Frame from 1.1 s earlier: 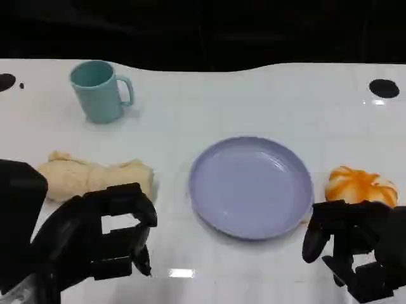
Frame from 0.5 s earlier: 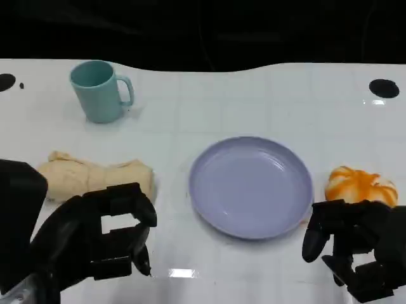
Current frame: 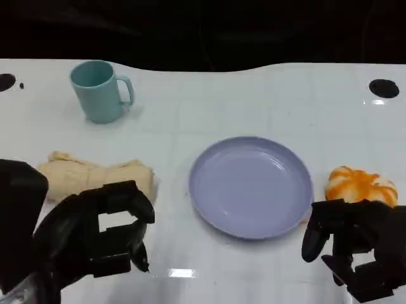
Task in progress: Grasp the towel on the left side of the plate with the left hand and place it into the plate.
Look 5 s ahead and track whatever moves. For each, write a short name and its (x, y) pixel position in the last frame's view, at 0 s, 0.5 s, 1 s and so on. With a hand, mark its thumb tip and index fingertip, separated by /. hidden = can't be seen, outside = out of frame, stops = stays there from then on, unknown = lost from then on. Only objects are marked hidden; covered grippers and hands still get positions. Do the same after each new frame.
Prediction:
rolled beige towel: (96, 180) (96, 180) (96, 180) (95, 180) (94, 179) (98, 183) (120, 175) (167, 160) (216, 166) (233, 168) (249, 170)
left black robot hand: (143, 224)/(152, 222) (151, 215)/(166, 177) (131, 224)/(150, 148) (123, 213)/(137, 154) (114, 203)/(124, 160) (111, 200)/(121, 169) (125, 193)/(139, 162) (168, 183)/(183, 148) (214, 188)/(233, 150) (228, 191)/(251, 145) (243, 193)/(269, 140)
right black robot hand: (322, 256)/(306, 260) (320, 256)/(304, 260) (313, 258)/(298, 262) stops

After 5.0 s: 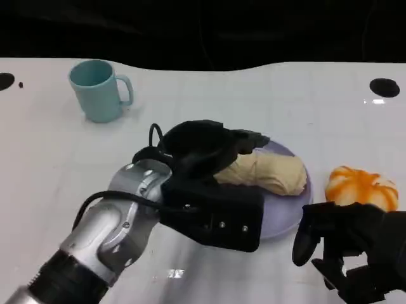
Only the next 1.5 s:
left black robot hand: (243, 193)/(269, 140) (212, 201)/(235, 146) (171, 199)/(195, 191) (148, 218)/(164, 217)

